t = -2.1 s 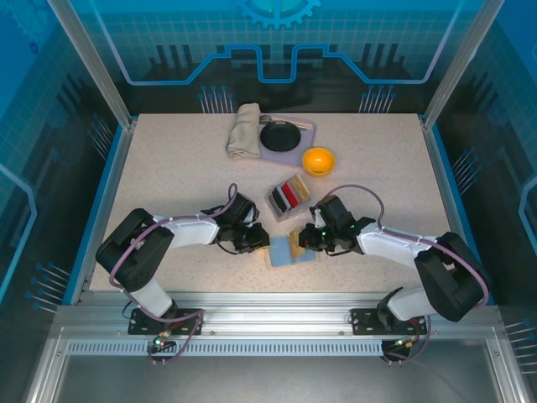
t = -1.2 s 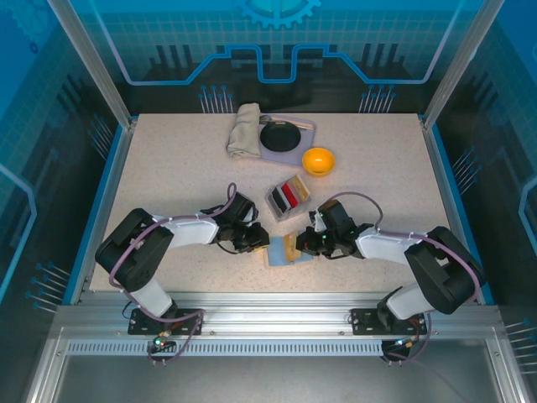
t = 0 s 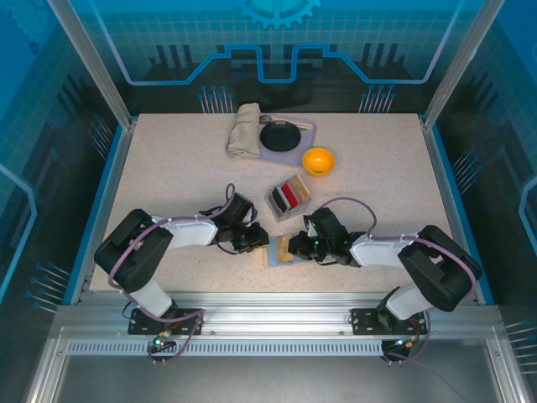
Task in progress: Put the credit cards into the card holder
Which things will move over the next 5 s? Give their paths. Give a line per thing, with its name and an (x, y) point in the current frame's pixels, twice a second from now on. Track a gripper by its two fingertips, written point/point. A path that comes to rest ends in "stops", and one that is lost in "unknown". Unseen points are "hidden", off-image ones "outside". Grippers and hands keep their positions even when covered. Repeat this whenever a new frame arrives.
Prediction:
robot's left gripper: (264, 246)/(268, 244) (264, 246)/(267, 244) (264, 246)/(267, 244) (258, 245)/(265, 242) (249, 234)/(259, 228) (246, 224)/(256, 216) (244, 224)/(256, 214) (242, 221)/(254, 211) (242, 222)/(254, 212) (242, 222)/(254, 212) (245, 218)/(257, 207)
robot's right gripper: (288, 249)/(289, 249) (282, 248)/(290, 250) (285, 251)/(287, 252) (286, 230)/(297, 231) (285, 197)/(294, 194) (280, 193)/(289, 190) (277, 199)/(285, 195) (280, 199)/(287, 193) (283, 195)/(285, 193) (282, 191)/(283, 191) (288, 192)/(288, 192)

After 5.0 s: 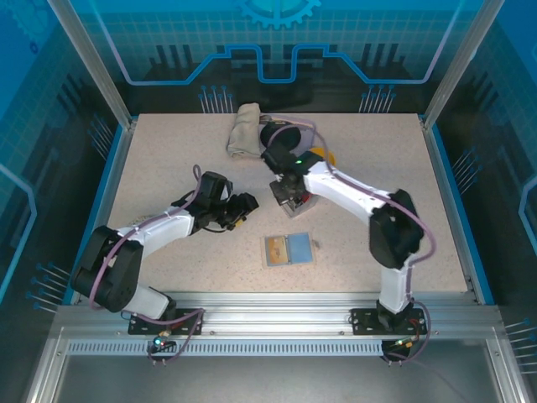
black credit card: (288, 199) (293, 193) (289, 192) (286, 190) (281, 221) (283, 237) (283, 244) (283, 246) (284, 246) stops
robot's left gripper: (245, 218)/(257, 207) (265, 200)/(272, 190) (277, 194)/(280, 190) (278, 191)/(278, 191) (272, 220)/(272, 220) (277, 239)/(277, 238) (278, 245)/(278, 245) (277, 247)/(277, 246) (276, 248)/(277, 247) (278, 247)/(279, 247) (280, 250)/(280, 250)
robot's right gripper: (288, 192)/(288, 192) (301, 190)/(301, 190) (291, 184)/(291, 184) (293, 187)/(293, 188) (302, 223)/(315, 225) (302, 238)/(306, 238) (306, 247)/(309, 247) (302, 241)/(308, 241) (308, 247)/(313, 247) (313, 249)/(316, 249) (313, 249)/(316, 249)

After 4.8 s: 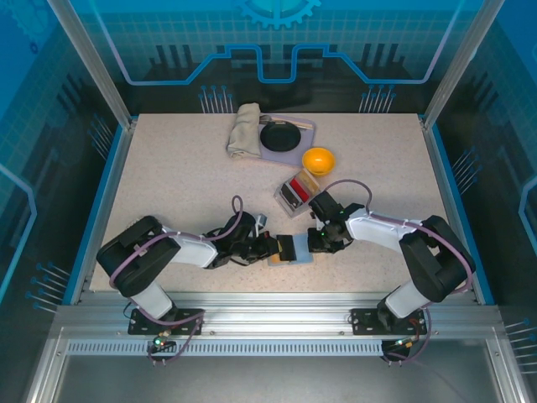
black credit card: (286, 248) (289, 249) (292, 249) (299, 248) stops
robot's left gripper: (280, 250)/(280, 250) (281, 251)/(282, 251) (284, 251)/(285, 251) (292, 250)/(293, 249) (292, 251)/(298, 249) (277, 246)/(288, 243) (272, 203)/(281, 196) (277, 202)/(284, 197) stops
robot's right gripper: (313, 249)/(316, 249) (313, 249)/(316, 249) (312, 249)/(315, 249) (312, 249)/(315, 249) (312, 249)/(315, 249) (308, 234)/(316, 235) (304, 188)/(310, 187) (300, 188)/(306, 187) (298, 192)/(303, 190) (297, 197)/(304, 193) (297, 197)/(305, 193)

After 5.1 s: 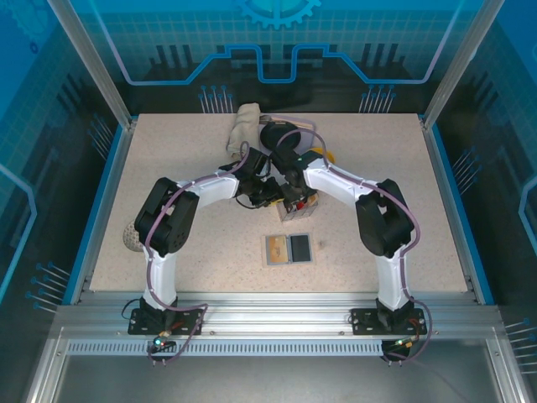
red credit card: (297, 199) (297, 199) (297, 199) (297, 199) (297, 199) (298, 192) (300, 185) (301, 178) (295, 176) (296, 173) (296, 171)
red credit card: (298, 198) (298, 198) (298, 198) (298, 198) (298, 198) (299, 191) (300, 185) (301, 178) (296, 176) (297, 173) (298, 171)
robot's left gripper: (278, 201)/(281, 199) (278, 201)/(281, 200) (278, 201)/(281, 200) (278, 201)/(281, 200) (278, 201)/(281, 200) (278, 202)/(281, 200) (273, 197)/(284, 190) (284, 182)/(292, 171) (295, 174)/(296, 171) (295, 170)/(296, 169) (296, 169)/(296, 167)
robot's right gripper: (298, 197)/(305, 193) (300, 195)/(305, 192) (300, 195)/(305, 191) (300, 194)/(305, 191) (302, 192)/(305, 190) (302, 188)/(302, 188) (307, 187)/(307, 187) (309, 177)/(309, 177) (304, 174)/(304, 174) (301, 171)/(305, 175) (300, 172)/(302, 174)

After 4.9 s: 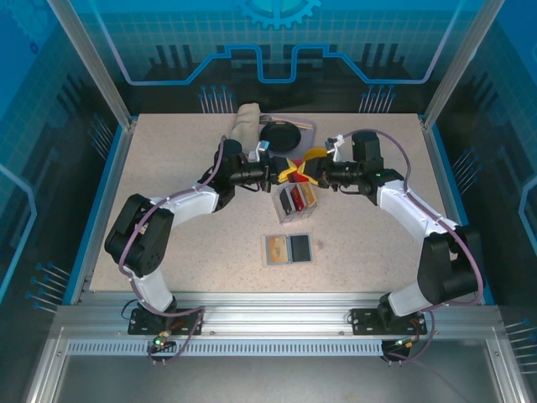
red credit card: (296, 171) (297, 171) (292, 175) (274, 186) (271, 197) (271, 197) (275, 190) (284, 182) (286, 181) (298, 194) (304, 209)
red credit card: (297, 171) (301, 170) (306, 173) (304, 182) (297, 196) stops
robot's left gripper: (296, 169)/(296, 168) (296, 169)/(296, 166) (291, 172)/(291, 170) (272, 184)/(272, 183) (268, 195)/(268, 195) (268, 196)/(268, 195) (274, 187)/(274, 187) (282, 180)/(283, 179) (286, 179)/(286, 178) (273, 200)/(280, 191) (259, 239)/(272, 232)
robot's right gripper: (299, 172)/(301, 174) (304, 171)/(306, 174) (311, 174)/(311, 175) (308, 181)/(308, 181) (301, 191)/(302, 191) (297, 195)/(302, 194) (299, 182)/(309, 185) (288, 183)/(294, 187) (289, 182)/(291, 184) (302, 192)/(302, 192) (316, 240)/(316, 240)

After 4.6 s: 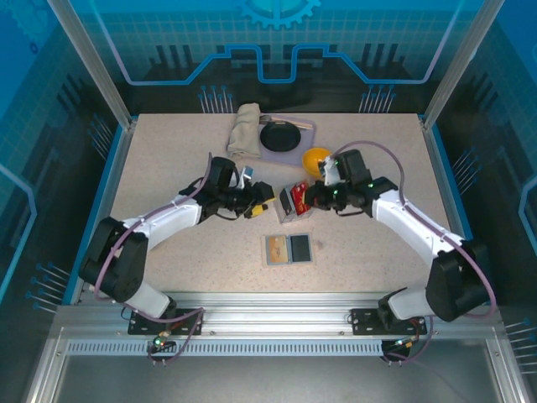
black credit card: (300, 248) (300, 247) (300, 247) (300, 247) (297, 246) (294, 246) (294, 246) (293, 247) (281, 250) hidden hidden
red credit card: (300, 197) (305, 212) (309, 228) (313, 243) (308, 241) (302, 238) (300, 239) (299, 240) (305, 240) (300, 235) (282, 246)
robot's left gripper: (267, 207)/(276, 198) (259, 241)/(272, 234) (259, 248)/(271, 242) (261, 250)/(269, 247) (261, 250)/(268, 247) stops
robot's right gripper: (304, 200)/(304, 200) (318, 243)/(318, 243) (316, 244)/(316, 244) (314, 243)/(315, 243) (312, 241)/(313, 241) (304, 240)/(305, 240) (302, 241)/(303, 241) (301, 241)/(302, 241) (306, 240)/(308, 240) (301, 232)/(302, 232) (286, 252)/(287, 251)

